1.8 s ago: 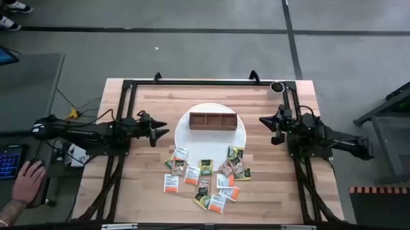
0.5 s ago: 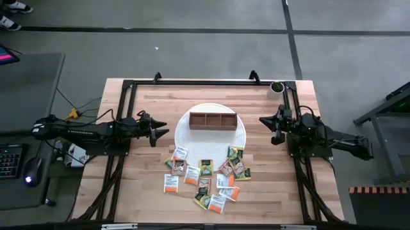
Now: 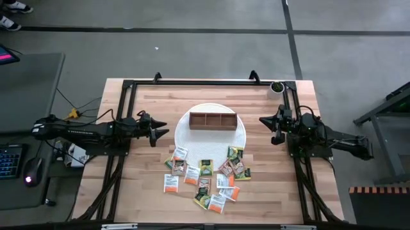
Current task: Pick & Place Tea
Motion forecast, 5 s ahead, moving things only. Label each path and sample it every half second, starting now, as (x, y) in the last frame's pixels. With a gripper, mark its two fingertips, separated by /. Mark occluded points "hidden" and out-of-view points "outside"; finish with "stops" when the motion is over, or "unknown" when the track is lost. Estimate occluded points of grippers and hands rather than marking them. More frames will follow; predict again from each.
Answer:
robot's left gripper: (167, 125)/(169, 131) (167, 125)/(169, 131) (167, 125)/(169, 131) (168, 125)/(170, 131) (166, 126)/(167, 134) (171, 136)/(170, 148) (178, 139)/(177, 152) (183, 142)/(181, 156) (183, 143)/(179, 156) (183, 145)/(180, 155) (184, 146)/(181, 155)

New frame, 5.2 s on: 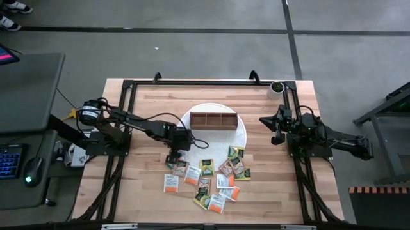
robot's left gripper: (184, 146)/(181, 155) (182, 149)/(181, 152) (181, 151)/(181, 152) (180, 151)/(180, 154) (179, 150)/(178, 155) (177, 150)/(176, 155) (177, 149)/(176, 153) (177, 148)/(176, 153) (176, 150)/(175, 151) (177, 144)/(177, 144) (185, 124)/(185, 124)

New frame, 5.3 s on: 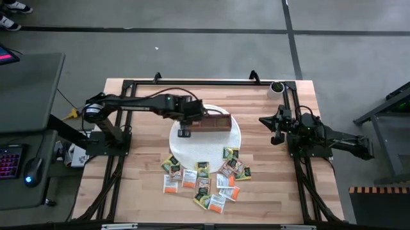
robot's left gripper: (190, 118)/(190, 118) (194, 115)/(194, 115) (192, 117)/(192, 117) (193, 118)/(193, 118) (193, 118)/(193, 119) (192, 114)/(192, 121) (189, 113)/(190, 121) (187, 143)/(186, 150) (186, 164)/(183, 171) (185, 165)/(182, 175) (188, 167)/(186, 177)

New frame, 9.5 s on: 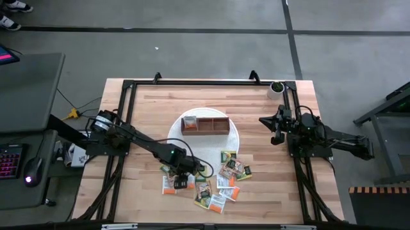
white and orange tea packet: (188, 180) (188, 180) (187, 177) (187, 175) (187, 169) (189, 152) (191, 135) (190, 128) stops
robot's left gripper: (185, 169)/(186, 178) (184, 174)/(184, 174) (183, 174)/(183, 174) (182, 173)/(182, 173) (183, 161)/(183, 161) (186, 139)/(186, 139) (185, 126)/(185, 126) (186, 119)/(186, 119) (184, 121)/(184, 121) stops

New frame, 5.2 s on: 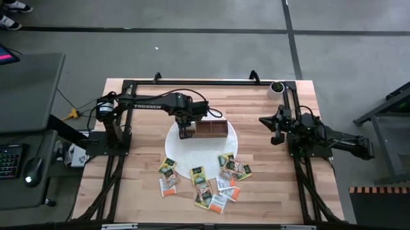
robot's left gripper: (185, 123)/(185, 123) (184, 124)/(185, 126) (183, 118)/(184, 126) (174, 135)/(177, 142) (158, 162)/(163, 167) (154, 168)/(158, 173) (161, 174)/(166, 178) (163, 173)/(168, 177) (163, 173)/(169, 177) (165, 176)/(167, 178) (166, 178)/(166, 178)

